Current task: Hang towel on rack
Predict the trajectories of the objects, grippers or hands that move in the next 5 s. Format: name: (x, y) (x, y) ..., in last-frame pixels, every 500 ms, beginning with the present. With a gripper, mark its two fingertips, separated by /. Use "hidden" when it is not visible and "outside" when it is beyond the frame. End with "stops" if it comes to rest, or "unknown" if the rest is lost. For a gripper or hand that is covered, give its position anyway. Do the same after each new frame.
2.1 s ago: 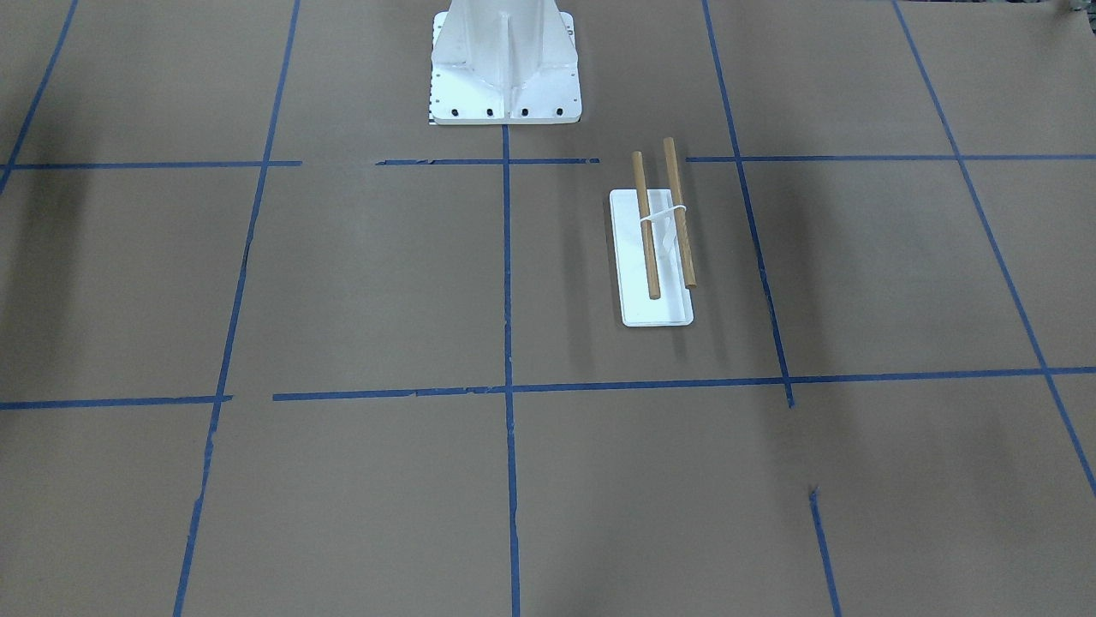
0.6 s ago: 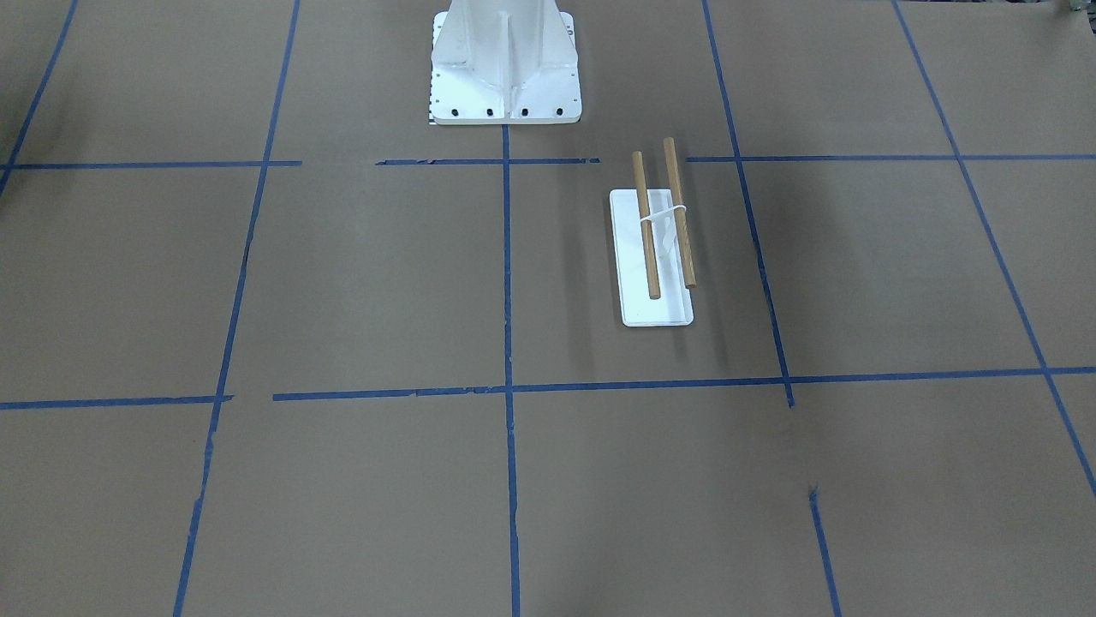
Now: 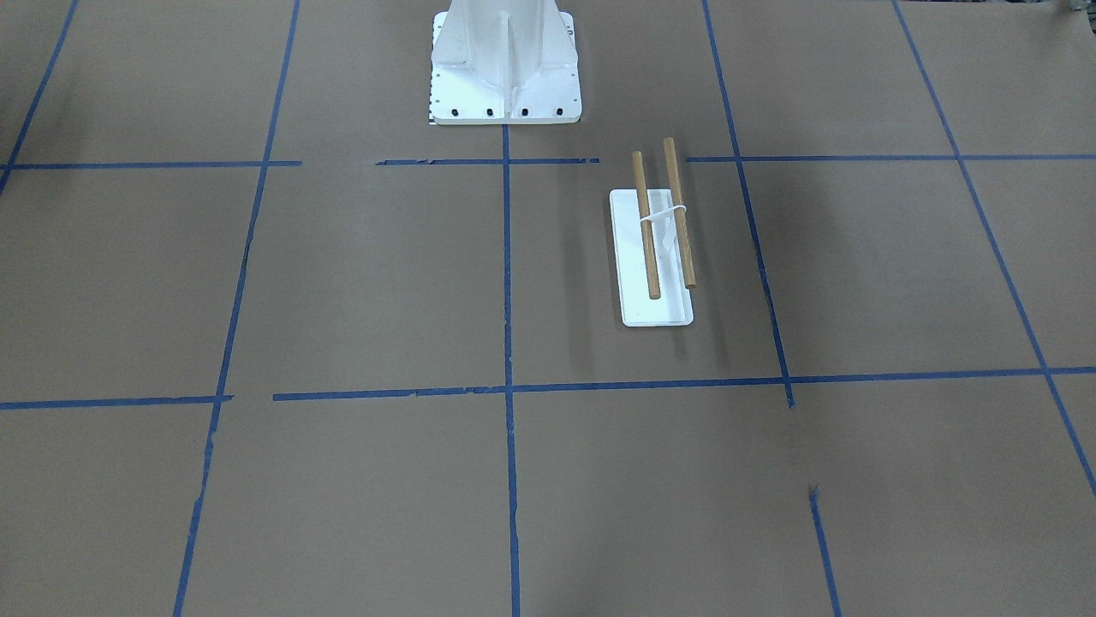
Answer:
purple towel: hidden hidden hidden hidden hidden (144, 329) (317, 277) (487, 224) (547, 176) (556, 165) (561, 157)
robot's left gripper: outside outside outside outside outside outside/(1094, 301) (1035, 340)/(973, 326) (852, 319)/(804, 312) (701, 268)/(660, 269) (625, 239)/(584, 240) (581, 215)/(536, 212)
robot's right gripper: outside outside outside outside outside (82, 298)/(77, 300) (355, 237)/(351, 239) (480, 169)/(476, 172) (534, 129)/(530, 132) (546, 115)/(543, 118) (552, 107)/(549, 111)

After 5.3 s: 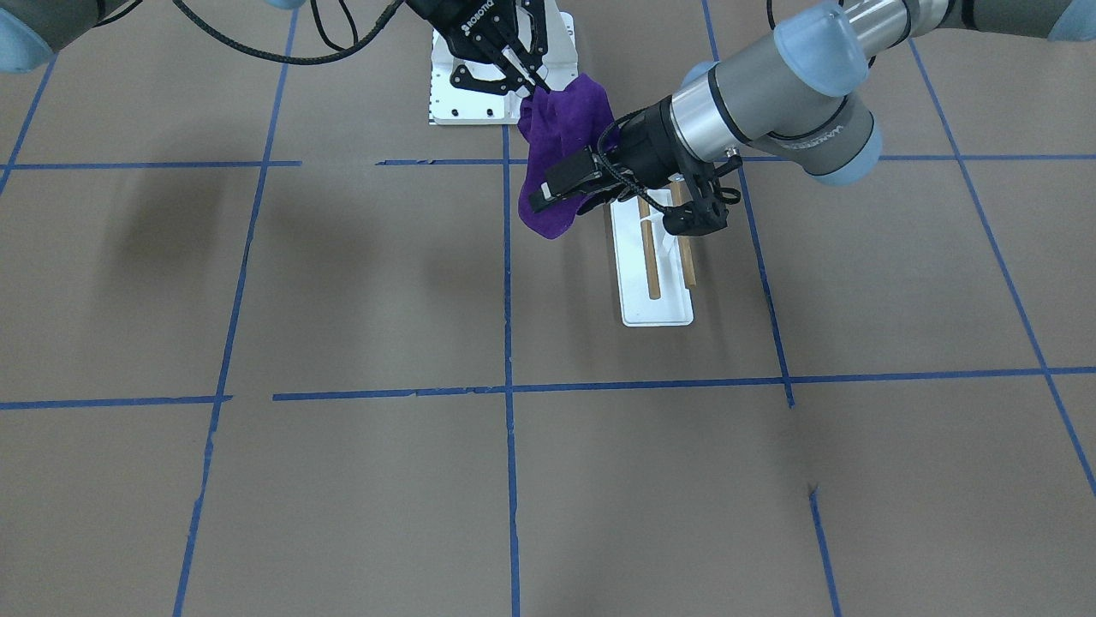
purple towel: (563, 153) (562, 163) (572, 213) (582, 264) (576, 250) (568, 243) (575, 240) (612, 206) (650, 171) (673, 173) (675, 189)
robot's left gripper: (571, 211)/(529, 206) (551, 208)/(536, 206) (547, 209)/(546, 209) (554, 214)/(553, 214) (558, 201)/(557, 201) (551, 200)/(550, 199) (528, 195)/(527, 194) (559, 151)/(557, 150) (662, 129)/(661, 128) (750, 152)/(749, 152) (758, 204)/(744, 207)
robot's right gripper: (553, 107)/(549, 110) (554, 105)/(550, 108) (554, 105)/(551, 108) (563, 84)/(529, 119) (491, 68)/(438, 120) (379, 119)/(316, 156) (261, 184)/(183, 201) (138, 219)/(50, 234) (42, 242)/outside (25, 247)/outside (13, 246)/outside

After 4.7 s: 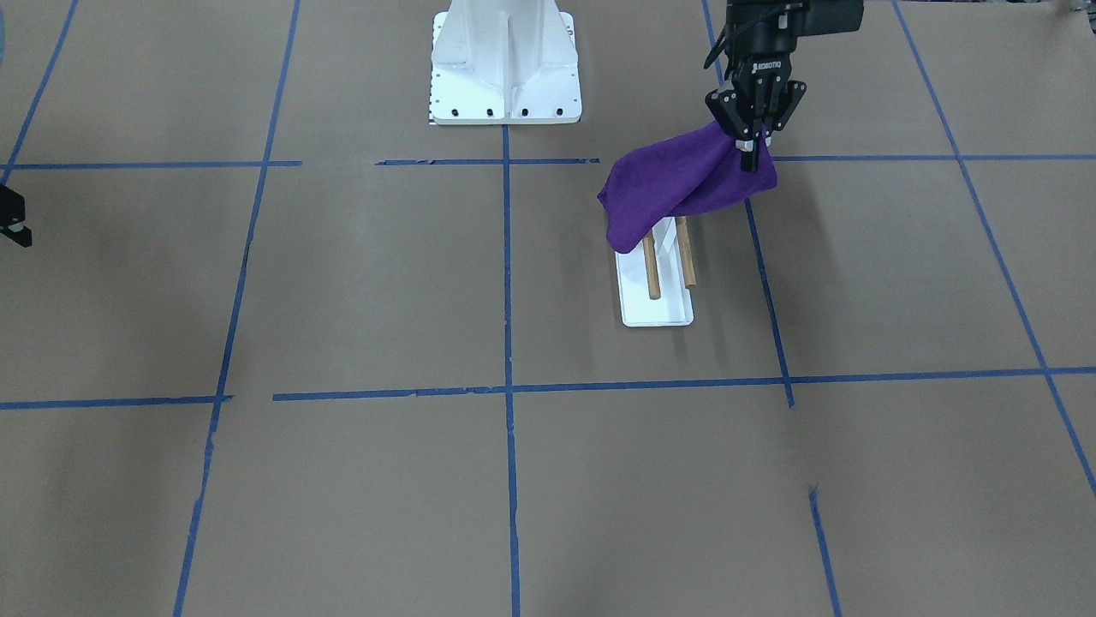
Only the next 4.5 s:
purple towel: (680, 183) (670, 193) (661, 203) stops
robot's left gripper: (751, 176)/(749, 176) (798, 215)/(761, 225) (926, 243)/(853, 256) outside/(1013, 281) outside outside stops
robot's right gripper: (24, 246)/outside outside outside outside outside outside outside outside stops

